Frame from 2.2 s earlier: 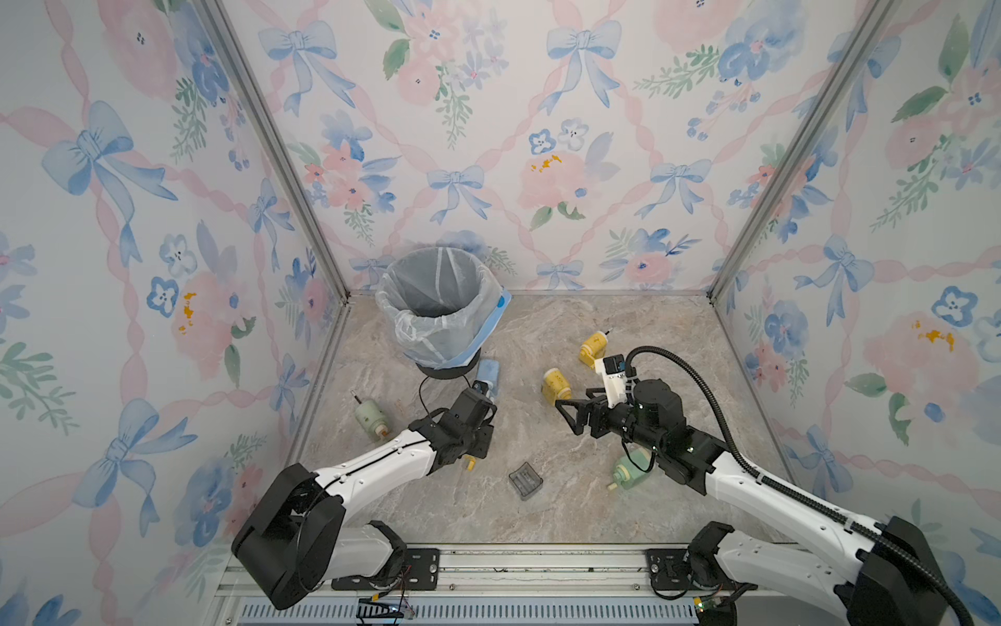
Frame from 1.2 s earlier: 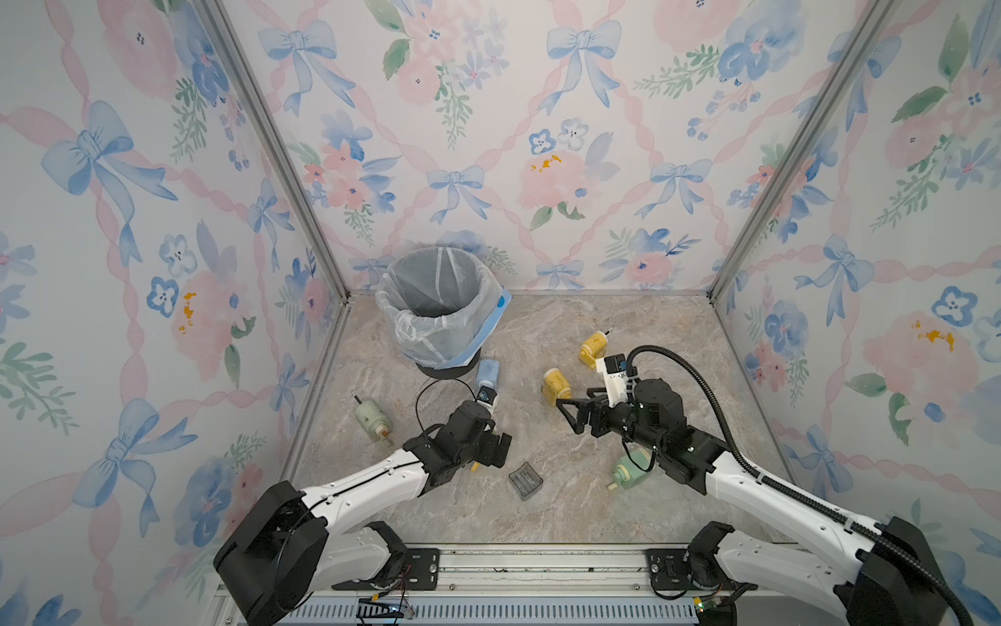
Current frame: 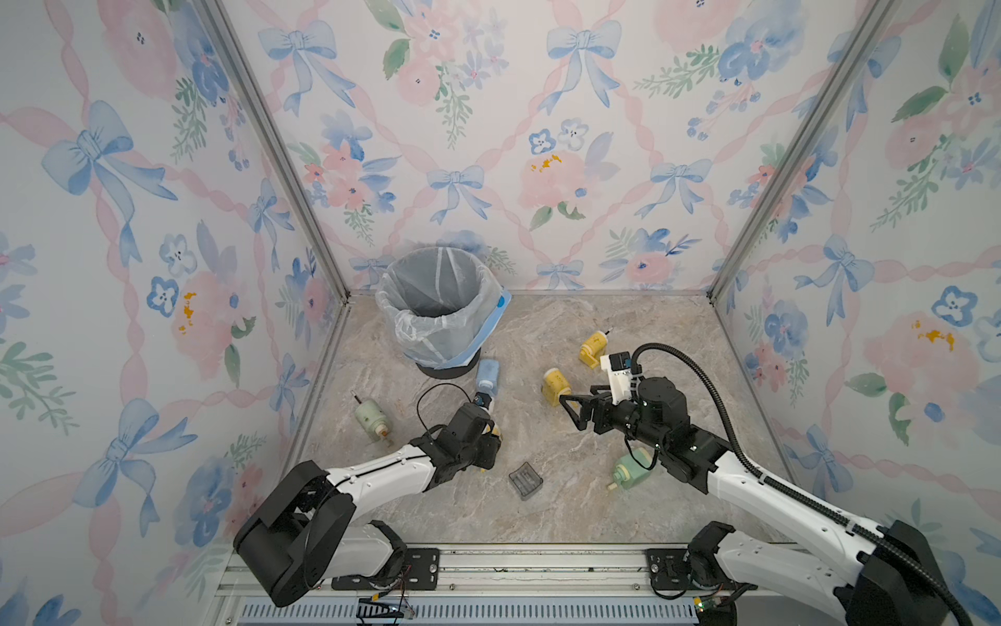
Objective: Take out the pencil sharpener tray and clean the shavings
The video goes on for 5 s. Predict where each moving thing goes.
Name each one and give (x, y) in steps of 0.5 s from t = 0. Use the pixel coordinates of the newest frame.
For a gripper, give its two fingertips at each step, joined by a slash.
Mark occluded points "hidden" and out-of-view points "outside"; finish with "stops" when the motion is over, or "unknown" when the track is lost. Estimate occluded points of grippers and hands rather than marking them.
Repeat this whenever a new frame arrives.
yellow pencil sharpener: (485, 443) (499, 427) (521, 424) (527, 436) (527, 443) stops
translucent yellow tray: hidden hidden (532, 427) (540, 440) (538, 448) stops
robot's left gripper: (481, 441)/(498, 446) (495, 425)/(511, 433) (522, 422)/(532, 431) (533, 434)/(537, 447) (537, 443)/(538, 458) stops
robot's right gripper: (561, 398)/(590, 389) (558, 393)/(584, 382) (555, 411)/(570, 396) (558, 437)/(565, 422) (548, 460)/(554, 441) (542, 459)/(549, 440) (541, 457)/(545, 443) (545, 453)/(548, 439) (550, 449)/(553, 435) (546, 457)/(552, 435) (542, 458)/(548, 439)

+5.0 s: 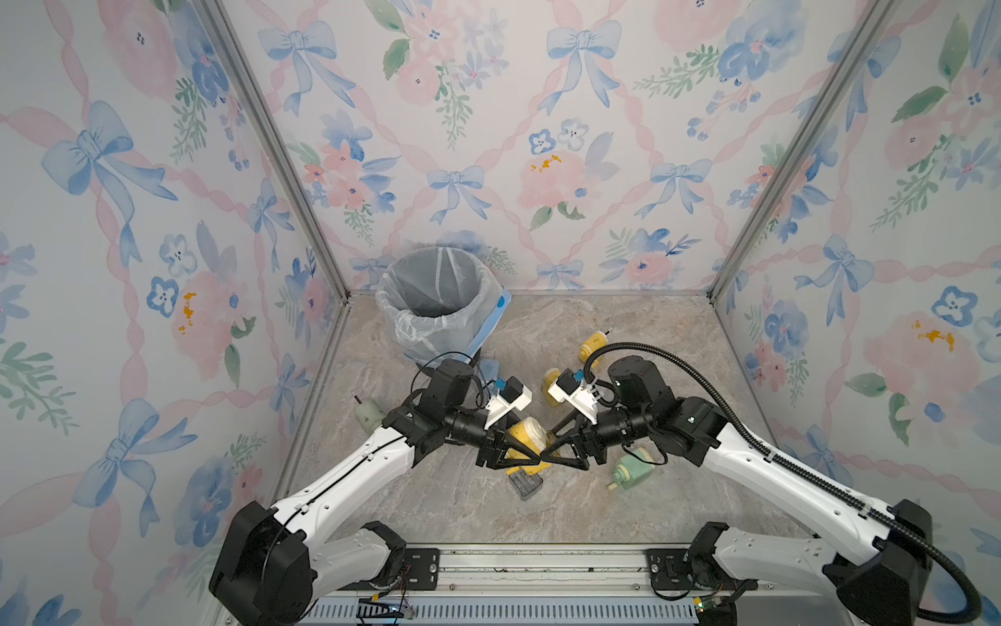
yellow pencil sharpener: (527, 446) (528, 446) (529, 445) (529, 444) (525, 444) (523, 444) (522, 443) (521, 440) (498, 420) (459, 412) (443, 424)
translucent yellow tray: (538, 451) (540, 449) (545, 446) (549, 445) (546, 446) (539, 447) (538, 446) (552, 432) (558, 417) (542, 391) (504, 363)
robot's left gripper: (539, 444)/(538, 460) (538, 447)/(537, 463) (541, 444)/(538, 460) (540, 443)/(538, 459) (536, 443)/(535, 459) (532, 445)/(531, 460) (533, 442)/(533, 458) (532, 437)/(532, 455) (509, 409)/(517, 423) (450, 415)/(468, 414) (437, 427)/(456, 423)
robot's right gripper: (542, 458)/(548, 439) (544, 457)/(548, 442) (553, 451)/(555, 436) (558, 446)/(560, 431) (555, 446)/(557, 432) (545, 452)/(548, 437) (539, 452)/(543, 439) (553, 436)/(557, 423) (564, 420)/(568, 408) (545, 393)/(549, 383) (501, 363)/(508, 354)

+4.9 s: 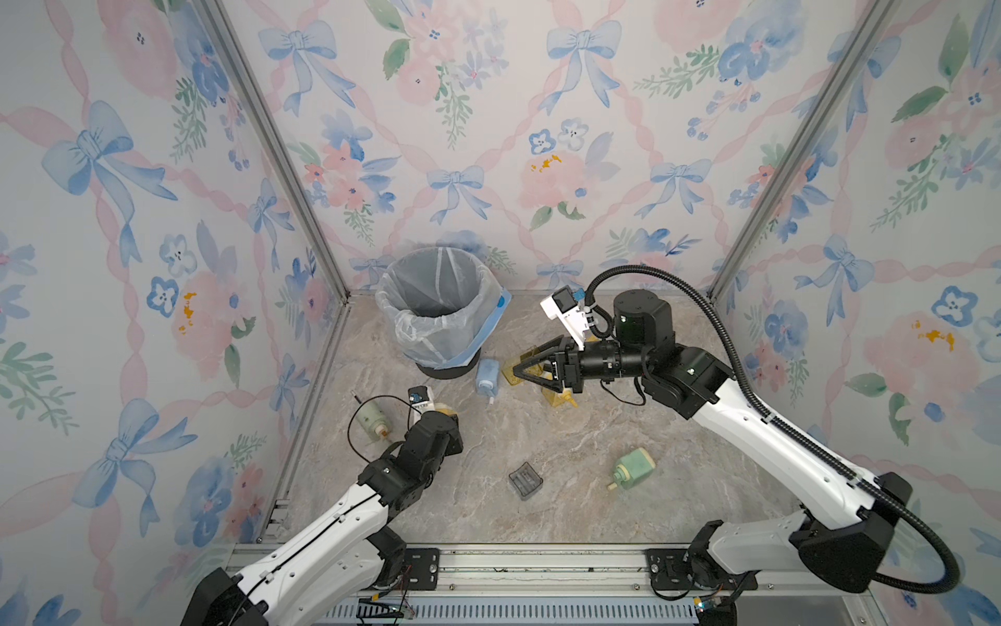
yellow pencil sharpener: (443, 424) hidden hidden hidden hidden hidden hidden hidden hidden (443, 449) (443, 449)
translucent yellow tray: (513, 371) (469, 331) (439, 299) (431, 283) (431, 273) (435, 265) (424, 271) (425, 275) (426, 272) (426, 265) (433, 300)
robot's left gripper: (436, 423)/(455, 418) (442, 440)/(461, 437) (447, 440)/(465, 437) (446, 440)/(465, 438) (439, 442)/(458, 439) (431, 445)/(451, 443) (430, 443)/(453, 440) (426, 441)/(457, 437) (423, 428)/(464, 425) (420, 421)/(462, 417) (419, 418)/(461, 415)
robot's right gripper: (514, 371)/(520, 361) (460, 320)/(469, 316) (437, 290)/(446, 296) (426, 266)/(432, 281) (427, 260)/(430, 279) (434, 247)/(430, 268) (426, 252)/(419, 272) (428, 257)/(421, 276) (432, 258)/(426, 278) (424, 248)/(418, 270) (434, 285)/(431, 306)

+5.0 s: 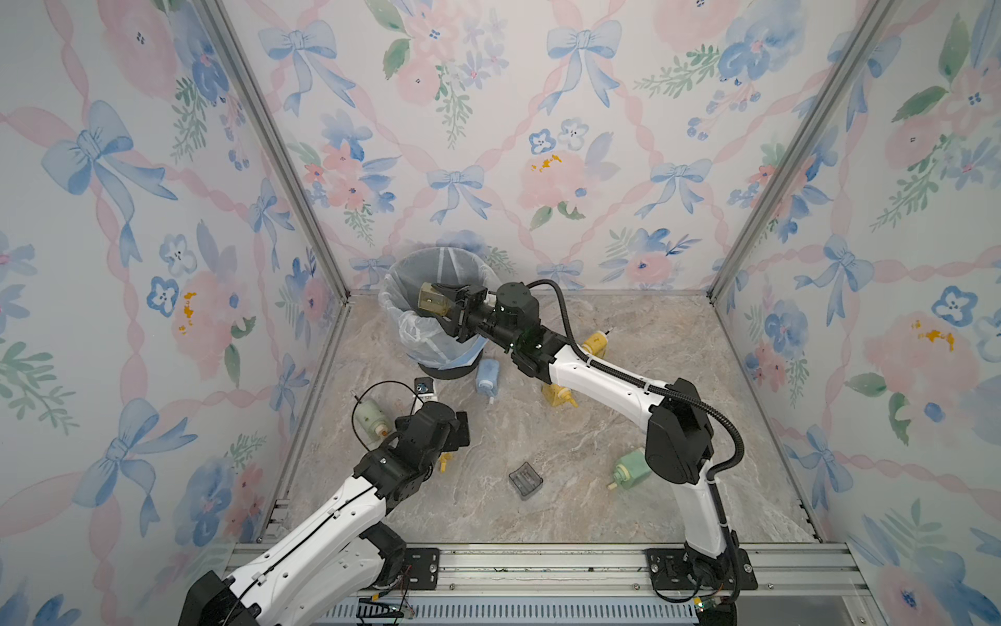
translucent yellow tray: (433, 300) (441, 290) (452, 300) (479, 312) (529, 349) (552, 388) (559, 419) (556, 446) (548, 456) (545, 461) (546, 464)
robot's left gripper: (419, 418)/(461, 415) (417, 407)/(460, 406) (398, 401)/(442, 397) (399, 402)/(442, 397) (402, 401)/(445, 397) (405, 401)/(447, 398) (411, 402)/(452, 400) (418, 400)/(458, 398) (442, 405)/(482, 405) (451, 400)/(490, 400) (456, 402)/(496, 404)
robot's right gripper: (434, 285)/(431, 306) (439, 274)/(437, 295) (452, 280)/(457, 295) (479, 304)/(490, 310) (526, 347)/(540, 344) (544, 390)/(560, 382) (550, 420)/(566, 411) (546, 450)/(562, 441) (535, 459)/(551, 451) (530, 470)/(553, 456) (542, 458)/(574, 441)

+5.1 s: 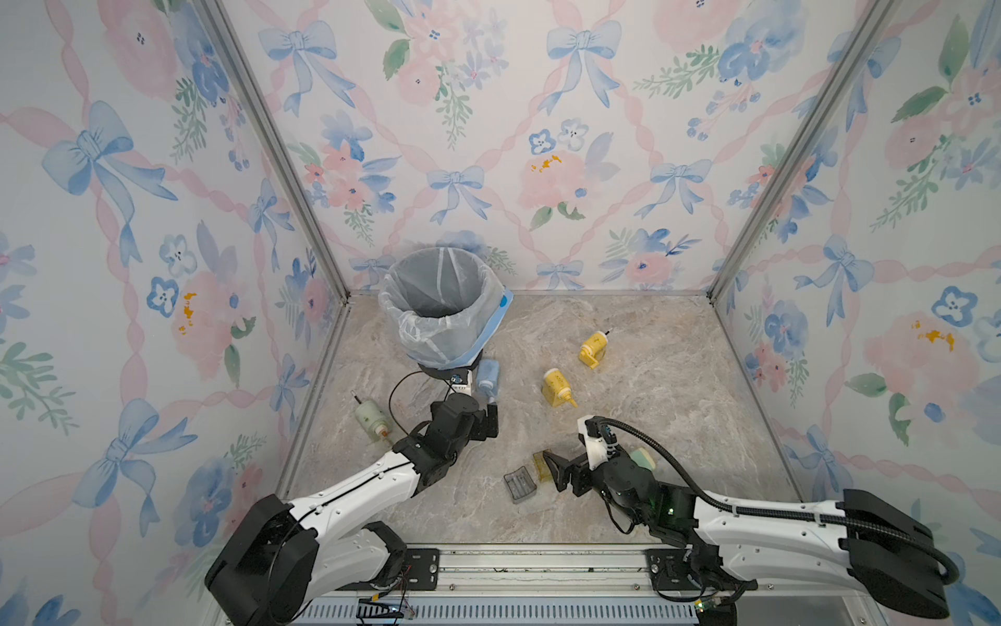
blue pencil sharpener: (488, 379) (488, 379) (488, 379) (488, 379) (488, 379) (488, 379) (494, 380) (502, 382) (518, 388) (532, 417) (541, 437)
robot's left gripper: (455, 403)/(494, 406) (464, 400)/(502, 404) (471, 391)/(508, 396) (466, 385)/(502, 390) (474, 379)/(508, 385) (478, 377)/(506, 382) (481, 382)/(501, 386) (486, 382)/(506, 387) (506, 389)/(525, 398) (527, 415)/(538, 430) (535, 431)/(540, 448)
robot's right gripper: (545, 453)/(578, 436) (572, 433)/(607, 422) (579, 432)/(614, 423) (583, 428)/(618, 422) (583, 422)/(618, 417) (588, 421)/(622, 416) (590, 420)/(625, 416) (590, 421)/(625, 417) (575, 415)/(605, 403) (565, 426)/(579, 408) (569, 444)/(574, 429)

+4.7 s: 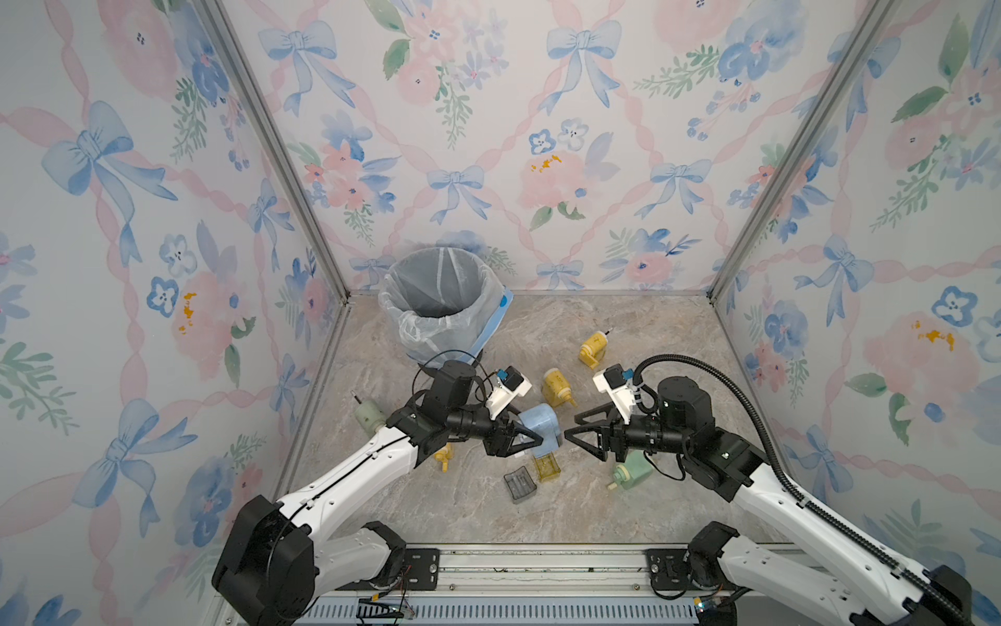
blue pencil sharpener: (538, 429) (541, 442) (540, 451) (538, 453) (540, 452) (538, 454) (532, 444) (524, 433) (508, 412) (489, 397) (478, 395)
clear plastic tray: (552, 434) (555, 448) (554, 457) (555, 459) (561, 455) (555, 458) (559, 449) (566, 436) (556, 414) (534, 377) (484, 323)
robot's left gripper: (532, 425)/(540, 440) (537, 435)/(539, 453) (537, 443)/(535, 463) (537, 447)/(532, 467) (537, 445)/(533, 466) (537, 446)/(532, 467) (537, 444)/(533, 465) (523, 429)/(522, 452) (500, 400)/(509, 420) (479, 396)/(496, 407) (468, 393)/(487, 400)
robot's right gripper: (566, 433)/(575, 419) (569, 449)/(574, 432) (559, 472)/(562, 450) (556, 473)/(559, 455) (568, 466)/(570, 448) (555, 475)/(560, 449) (558, 467)/(562, 448) (574, 440)/(578, 422) (570, 422)/(573, 405) (546, 380)/(549, 365) (492, 318)/(498, 310)

